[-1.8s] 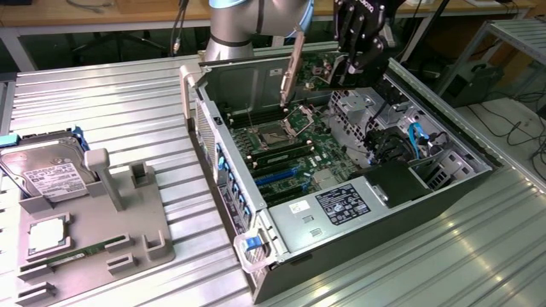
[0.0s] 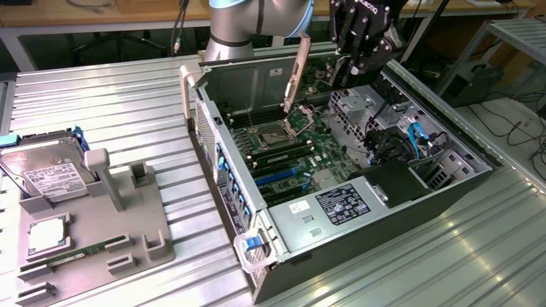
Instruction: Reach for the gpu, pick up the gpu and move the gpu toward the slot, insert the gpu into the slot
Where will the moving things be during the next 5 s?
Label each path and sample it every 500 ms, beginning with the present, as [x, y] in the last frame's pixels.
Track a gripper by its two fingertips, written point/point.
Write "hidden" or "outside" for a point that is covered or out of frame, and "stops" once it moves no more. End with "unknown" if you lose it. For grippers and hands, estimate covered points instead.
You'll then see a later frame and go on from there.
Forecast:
green graphics card: [336, 72] [336, 72] [336, 74] [335, 75] [334, 78] [333, 79] stops
gripper: [340, 76]/[347, 83] [340, 76]/[347, 83] [339, 76]/[347, 83] [337, 80]/[345, 87] [336, 82]/[344, 89] [336, 83]/[343, 90] [335, 85]/[342, 92] stops

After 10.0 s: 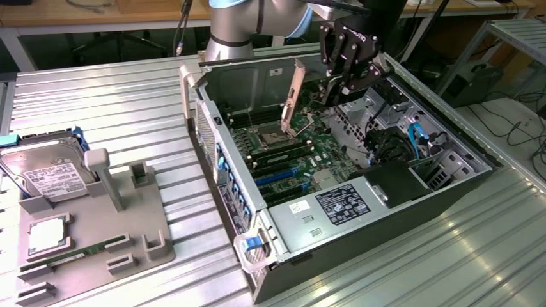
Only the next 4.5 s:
green graphics card: [330, 89] [330, 89] [329, 91] [329, 92] [328, 93] [328, 94] [327, 96] [327, 97] stops
gripper: [332, 94]/[338, 101] [331, 95]/[338, 102] [331, 96]/[338, 103] [330, 97]/[337, 104] [330, 98]/[337, 105] [330, 99]/[336, 106] [329, 100]/[336, 107] [329, 102]/[335, 108] stops

